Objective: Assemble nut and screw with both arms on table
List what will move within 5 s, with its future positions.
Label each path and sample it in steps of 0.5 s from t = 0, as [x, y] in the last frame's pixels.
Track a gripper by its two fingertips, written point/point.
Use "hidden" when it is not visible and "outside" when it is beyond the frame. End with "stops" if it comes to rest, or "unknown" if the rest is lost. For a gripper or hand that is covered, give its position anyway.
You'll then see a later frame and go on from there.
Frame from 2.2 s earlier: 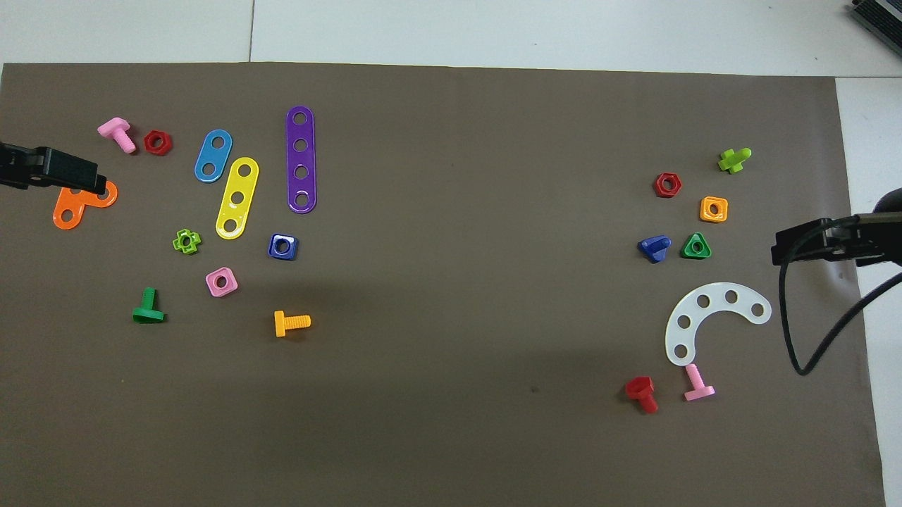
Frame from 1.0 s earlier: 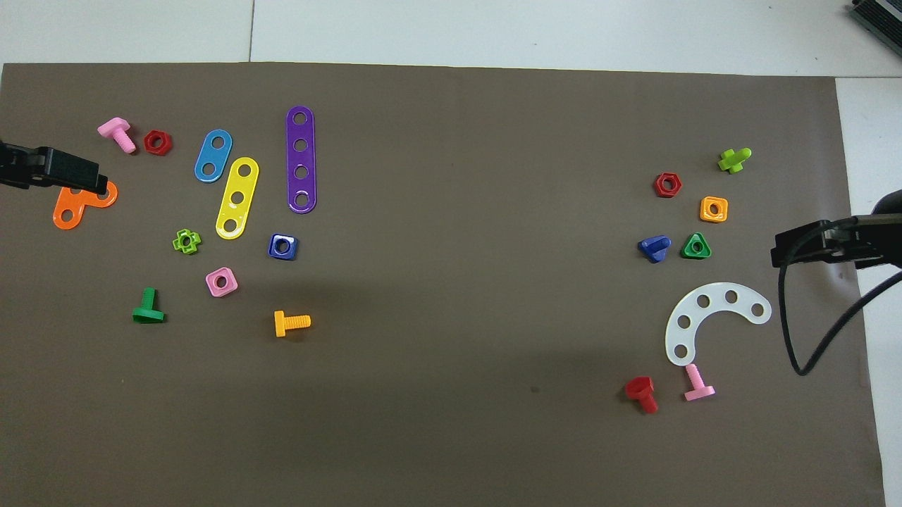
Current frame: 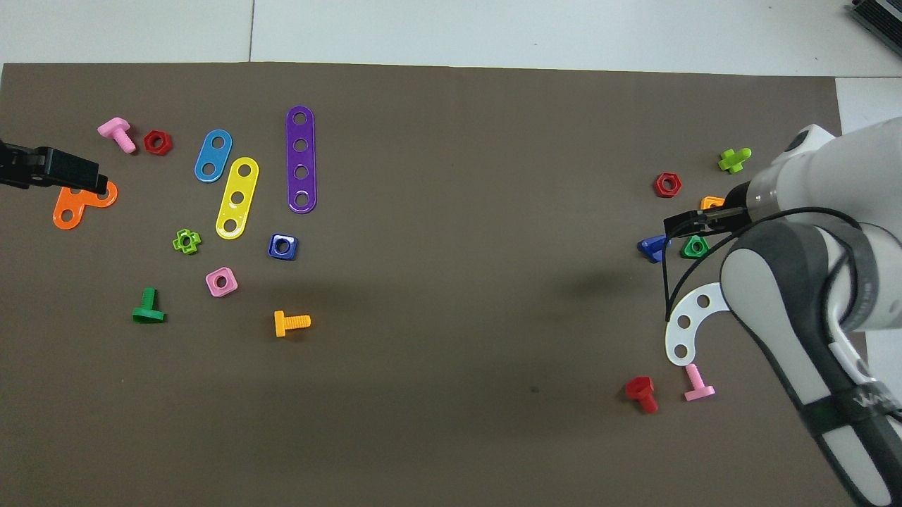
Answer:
blue screw with triangular head: [654, 248] [654, 248] [654, 248] [653, 248] [653, 243] [617, 226] [538, 211] [453, 221] [418, 237] [411, 241] [411, 241]
robot's left gripper: [97, 183]/[23, 178] [97, 183]/[23, 178] [97, 183]/[23, 178] [97, 183]/[23, 178] [96, 183]/[23, 178] [98, 184]/[25, 180] [185, 206]/[118, 201] [272, 228]/[217, 225] [288, 239]/[243, 238] [299, 245]/[257, 244] [303, 250]/[270, 248]
robot's right gripper: [727, 223]/[671, 231] [687, 225]/[640, 236] [674, 238]/[646, 246] [669, 241]/[649, 248] [662, 243]/[653, 245] [643, 215]/[633, 217] [541, 207]/[530, 208] [469, 220]/[458, 220] [425, 243]/[414, 243] [428, 239]/[404, 239] [515, 204]/[457, 195]

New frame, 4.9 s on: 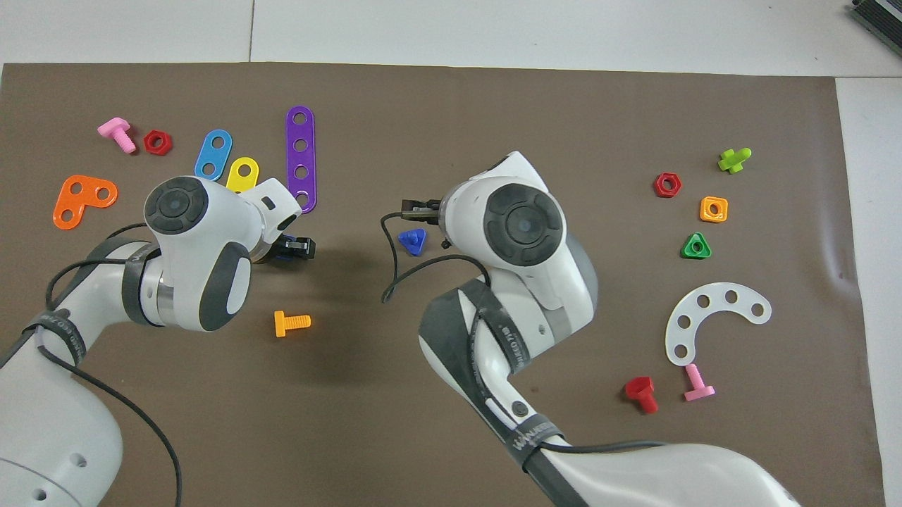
blue square nut: [283, 246] [287, 246] [308, 229] [392, 228] [412, 227] [414, 230] [416, 234] [415, 238] [412, 243] stops
robot's left gripper: [305, 250]/[268, 248] [301, 248]/[277, 247] [317, 232]/[293, 230] [397, 231]/[372, 232] [419, 232]/[394, 233] [420, 233]/[395, 235] [425, 236]/[400, 239] [424, 240]/[400, 243] [425, 245]/[397, 248] [411, 214]/[359, 223] [272, 197]/[214, 199]
robot's right gripper: [477, 215]/[423, 210] [629, 183]/[567, 172] [752, 241]/[686, 231] [799, 262]/[733, 261] [883, 258]/[813, 262] outside/[862, 250] outside/[847, 249] outside/[840, 249] outside/[840, 248] outside/[843, 245] [893, 245]/[812, 243]

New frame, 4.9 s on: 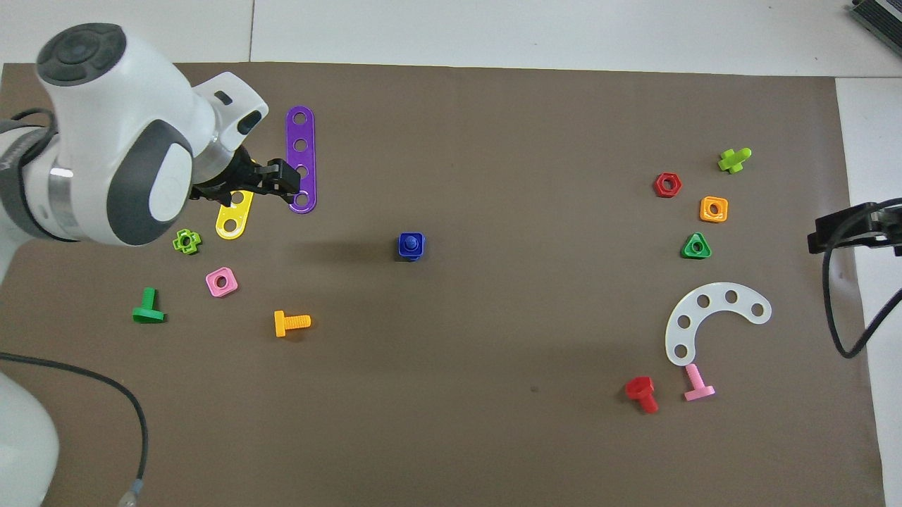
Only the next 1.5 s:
robot's left gripper: [293, 194]/[235, 198] [159, 223]/[98, 220] [98, 236]/[23, 237] [72, 249]/outside
robot's right gripper: [898, 245]/[817, 243] [881, 247]/[801, 246] [877, 254]/[797, 254] [885, 258]/[805, 256]

